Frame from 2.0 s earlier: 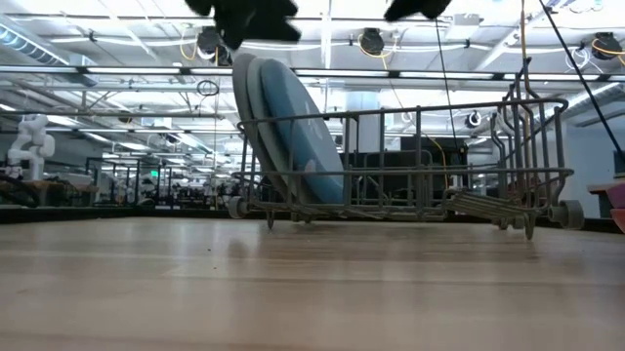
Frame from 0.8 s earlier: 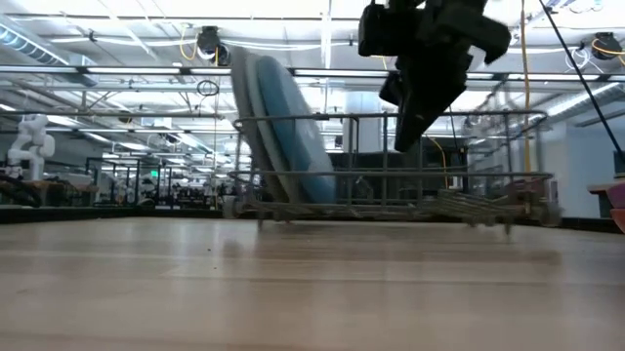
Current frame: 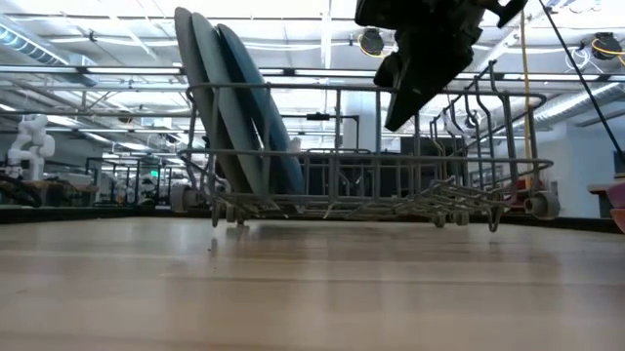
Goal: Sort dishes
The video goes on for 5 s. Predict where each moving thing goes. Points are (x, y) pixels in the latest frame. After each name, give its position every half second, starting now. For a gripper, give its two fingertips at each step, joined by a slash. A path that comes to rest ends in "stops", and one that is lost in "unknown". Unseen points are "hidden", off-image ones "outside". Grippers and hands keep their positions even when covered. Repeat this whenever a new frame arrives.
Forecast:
robot's right gripper: (392, 123)/(392, 123) (378, 124)/(375, 129) (374, 116)/(364, 128) (382, 41)/(368, 61) outside outside outside outside outside outside outside

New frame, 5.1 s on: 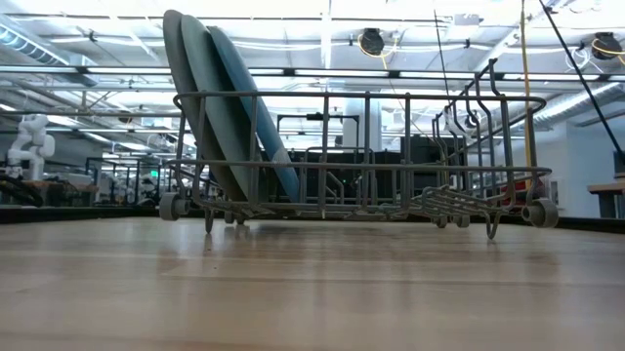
peach plate: hidden (366, 1) (368, 12) (370, 27) (372, 30) (374, 16) (363, 14) (350, 15) (345, 13) (349, 11) (352, 18)

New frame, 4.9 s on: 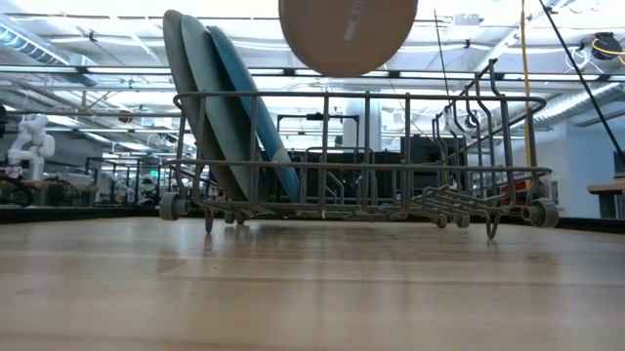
peach plate: (348, 14) (370, 36) (373, 33) (354, 47) (350, 76) (353, 107) (355, 139) (358, 144) stops
robot's left gripper: outside outside outside outside (364, 8)/(364, 8) (362, 50)/(362, 50) (366, 78)/(366, 78) (366, 75)/(369, 70) (367, 60)/(375, 47) outside outside
robot's right gripper: outside outside outside outside outside outside outside outside outside outside (383, 55)/(383, 55)

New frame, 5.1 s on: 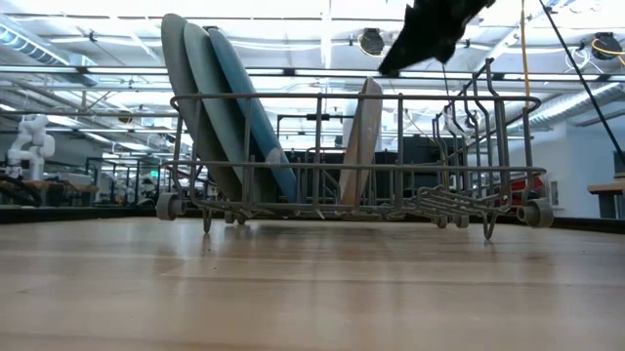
peach plate: (361, 145) (355, 146) (336, 148) stops
purple plate: hidden hidden hidden hidden hidden hidden hidden (621, 199) (608, 174) (586, 75) (510, 17)
robot's right gripper: (380, 71)/(380, 71) (373, 98)/(373, 98) (350, 95)/(350, 95) (353, 83)/(353, 83) (471, 20)/(471, 20) outside outside outside outside (583, 80)/(583, 80) outside

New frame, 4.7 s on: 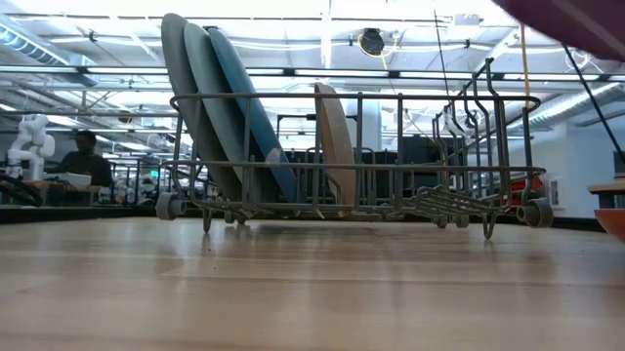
purple plate: (576, 18) (467, 16) (377, 16) (371, 16) (365, 15) (357, 15) (363, 13) (362, 10) (325, 1) hidden hidden
robot's right gripper: (535, 21)/(535, 21) outside outside outside outside outside outside outside outside outside outside

